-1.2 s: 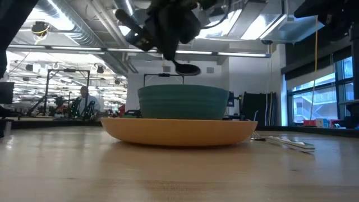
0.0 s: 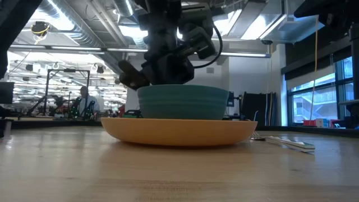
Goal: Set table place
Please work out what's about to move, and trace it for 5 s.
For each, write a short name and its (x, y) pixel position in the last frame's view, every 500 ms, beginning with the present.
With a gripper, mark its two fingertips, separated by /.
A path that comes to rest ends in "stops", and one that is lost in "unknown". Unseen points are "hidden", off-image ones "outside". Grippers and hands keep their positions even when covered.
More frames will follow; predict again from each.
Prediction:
robot's left gripper: (168, 104)/(168, 104) (179, 108)/(184, 106) (197, 78)/(204, 73) outside outside outside outside outside outside (75, 3)/outside (69, 18)/(68, 18)
robot's right gripper: (297, 14)/(297, 15) (296, 13)/(296, 14) (295, 12)/(295, 13) outside outside outside outside outside (309, 4)/(308, 6) (304, 22)/(303, 23) (297, 45)/(297, 46)

